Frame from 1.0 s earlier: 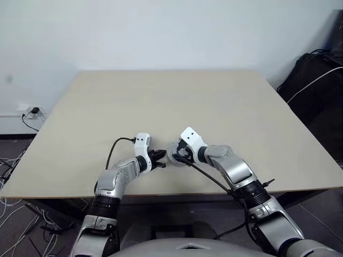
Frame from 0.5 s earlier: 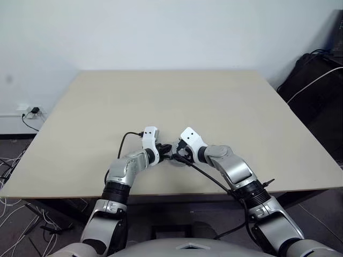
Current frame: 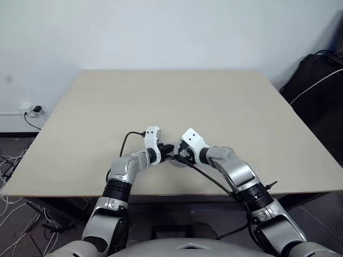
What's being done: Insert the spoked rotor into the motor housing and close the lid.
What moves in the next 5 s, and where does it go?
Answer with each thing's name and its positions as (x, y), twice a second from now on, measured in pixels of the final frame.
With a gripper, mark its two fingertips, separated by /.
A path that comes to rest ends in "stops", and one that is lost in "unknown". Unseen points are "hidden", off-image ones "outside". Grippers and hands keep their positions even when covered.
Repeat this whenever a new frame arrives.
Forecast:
gray round motor housing with lid: (182, 155) (184, 155) (185, 155) (185, 155) (183, 155) (182, 155) (181, 153) (180, 153) (183, 144) (173, 133) (160, 146)
left gripper: (175, 146)/(171, 145) (176, 148)/(173, 147) (177, 149)/(174, 148) (177, 149)/(174, 148) (175, 149)/(173, 148) (174, 148)/(171, 148) (172, 148)/(170, 148) (164, 144)/(160, 144) (147, 146)/(146, 150) (157, 141)/(156, 150) (160, 140)/(159, 152)
right gripper: (174, 156)/(182, 143) (180, 156)/(187, 148) (186, 156)/(191, 154) (183, 154)/(186, 157) (181, 152)/(185, 158) (179, 155)/(183, 161) (181, 156)/(185, 162) (181, 155)/(185, 162) (184, 147)/(188, 154) (176, 136)/(180, 146) (165, 150)/(170, 159)

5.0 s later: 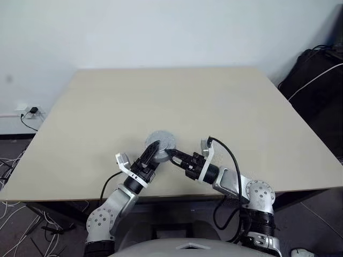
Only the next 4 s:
gray round motor housing with lid: (160, 146) (159, 148) (153, 148) (139, 136) (136, 128) (138, 123) (138, 127) (137, 131) (137, 133)
left gripper: (160, 140)/(159, 152) (160, 142)/(158, 151) (155, 142)/(153, 150) (141, 131)/(140, 138) (138, 121)/(138, 128) (139, 118)/(137, 124) (133, 129)/(123, 134) (127, 140)/(109, 143) (127, 147)/(104, 147)
right gripper: (165, 150)/(170, 159) (163, 153)/(169, 161) (170, 152)/(177, 155) (177, 156)/(195, 147) (184, 156)/(204, 147) (189, 156)/(210, 150) (193, 154)/(214, 149) (196, 151)/(218, 148) (202, 147)/(225, 145)

